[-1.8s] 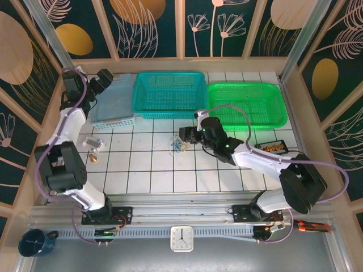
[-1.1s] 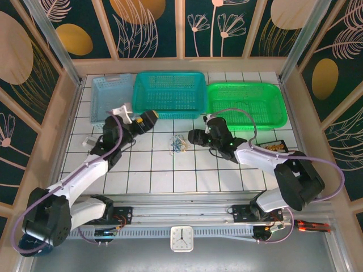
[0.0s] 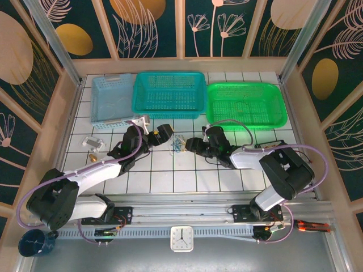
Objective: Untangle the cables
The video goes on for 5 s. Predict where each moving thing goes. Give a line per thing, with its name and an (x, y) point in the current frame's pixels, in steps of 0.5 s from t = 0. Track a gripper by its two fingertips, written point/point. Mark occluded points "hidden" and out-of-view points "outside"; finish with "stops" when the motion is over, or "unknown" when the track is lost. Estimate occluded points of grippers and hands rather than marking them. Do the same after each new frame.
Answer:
robot's left gripper: (157, 132)/(171, 127) (157, 132)/(171, 127) (156, 135)/(170, 130) (156, 138)/(170, 133) (160, 135)/(172, 129) (171, 133)/(176, 127) (174, 137)/(179, 131) (177, 130)/(181, 126) (179, 126)/(179, 125) (180, 122)/(180, 122) (181, 121)/(181, 121)
robot's right gripper: (186, 145)/(193, 147) (186, 145)/(186, 145) (180, 135)/(180, 135) (180, 133)/(180, 133) (182, 137)/(182, 137) (182, 136)/(182, 136) (182, 135)/(182, 135) (184, 138)/(184, 138) (183, 139)/(184, 139) (183, 140)/(188, 139) (183, 131)/(191, 129)

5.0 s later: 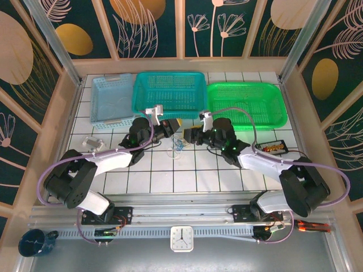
yellow cable: (184, 140) (183, 138) (185, 129) (183, 127) (174, 126) (169, 125) (170, 116) (180, 110) (206, 109) (231, 107) (235, 108)
white cable: (175, 147) (175, 147) (180, 145) (181, 145) (173, 148) (167, 148) (168, 151) stops
blue cable: (178, 144) (179, 144) (182, 141) (182, 141) (174, 142) (168, 142) (169, 145) stops
robot's left gripper: (181, 121)/(181, 121) (181, 121)/(181, 121) (173, 121)/(183, 120) (164, 132)/(178, 134) (166, 135)/(179, 138) (165, 130)/(177, 133) (168, 135)/(175, 136) (168, 140)/(174, 141) (168, 134)/(179, 137) (163, 121)/(179, 124) (151, 116)/(169, 117)
robot's right gripper: (183, 131)/(190, 129) (182, 128)/(185, 127) (188, 124)/(188, 124) (186, 124)/(186, 124) (175, 123)/(175, 123) (170, 125)/(170, 125) (168, 122)/(168, 122) (181, 99)/(181, 99) (229, 78)/(229, 78) (238, 92)/(241, 94) (236, 90)/(244, 96)

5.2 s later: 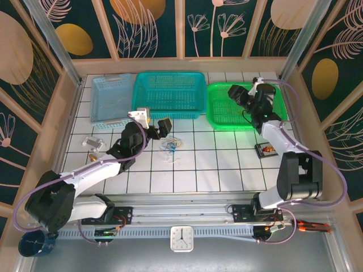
white cable: (170, 151) (170, 151) (170, 151) (170, 151) (169, 151) (169, 146) (170, 134) (171, 126) (171, 127) stops
blue cable: (170, 146) (170, 146) (170, 146) (170, 146) (170, 146) (169, 146) (170, 141) (173, 135) stops
robot's left gripper: (150, 118)/(168, 118) (150, 121)/(167, 120) (146, 122)/(161, 118) (146, 124)/(161, 119) (146, 125)/(161, 120) (147, 125)/(162, 121) (152, 121)/(166, 121) (156, 116)/(171, 122) (170, 115)/(181, 124) (174, 118)/(178, 122) (177, 118)/(177, 118)
robot's right gripper: (231, 89)/(239, 94) (195, 113)/(204, 115) (178, 146)/(186, 145) (175, 159)/(182, 158) (176, 160)/(179, 159) (177, 152)/(177, 152) (181, 118)/(181, 118) (182, 113)/(182, 113) (181, 115)/(181, 115) (179, 116)/(179, 116) (179, 116)/(185, 114)

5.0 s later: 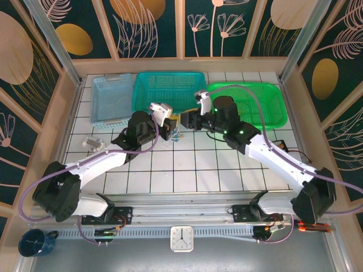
white cable: (171, 129) (171, 130) (171, 126) (172, 124) (175, 118) (174, 108) (169, 100) (164, 91) (156, 85) (143, 88) (156, 80)
blue cable: (174, 136) (174, 137) (171, 137) (170, 136) (176, 141) (177, 141) (178, 141) (179, 136) (172, 132) (146, 140) (163, 127)
robot's left gripper: (177, 118)/(177, 118) (176, 114)/(176, 114) (176, 108)/(177, 108) (177, 104)/(177, 104) (176, 93)/(176, 93) (171, 74)/(171, 74) (159, 52)/(159, 52) (148, 26)/(148, 26) outside outside outside
robot's right gripper: (179, 116)/(185, 113) (191, 133)/(200, 129) (183, 137)/(192, 133) (175, 129)/(183, 126) (173, 128)/(180, 126) (175, 131)/(181, 130) (176, 134)/(182, 134) (177, 136)/(183, 135) (178, 137)/(184, 137) (177, 138)/(184, 138) (171, 133)/(179, 130)

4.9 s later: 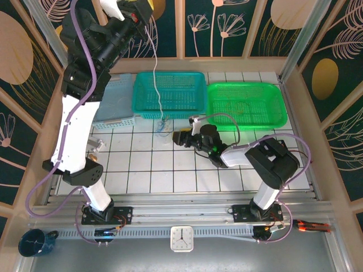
white cable: (155, 80) (159, 80) (162, 81) (164, 81) (163, 80) (162, 78) (160, 79) (153, 78) (144, 76) (138, 75) (138, 72)
blue cable: (163, 127) (165, 129) (166, 131) (170, 133) (170, 137) (171, 142) (170, 142) (171, 140) (172, 137) (175, 133) (185, 127)
robot's left gripper: outside outside (161, 1)/(161, 1) outside outside outside outside outside outside outside outside
robot's right gripper: (173, 133)/(180, 131) (171, 128)/(180, 125) (164, 117)/(174, 115) (165, 119)/(170, 118) (170, 122)/(170, 121) (173, 129)/(175, 129) (174, 133)/(178, 133) (176, 136)/(181, 136) (175, 135)/(182, 135) (178, 134)/(183, 135) (185, 133)/(186, 133)

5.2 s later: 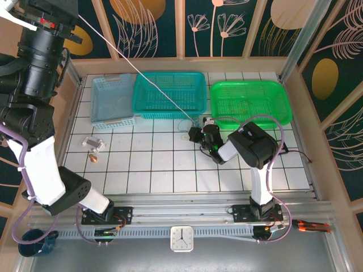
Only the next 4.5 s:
white cable: (138, 71) (105, 75) (122, 78) (139, 82) (130, 79) (121, 76) (112, 73) (121, 71) (124, 97) (128, 109)
blue cable: (189, 124) (195, 122) (190, 127) (186, 132) (187, 134) (187, 135) (188, 137) stops
robot's left gripper: outside outside outside outside outside outside outside outside (86, 67)/(86, 67) (99, 80)/(99, 80)
robot's right gripper: (191, 130)/(192, 130) (193, 128)/(193, 129) (185, 135)/(186, 136) (180, 137)/(188, 138) (180, 141)/(192, 142) (181, 140)/(195, 140) (184, 139)/(198, 139) stops

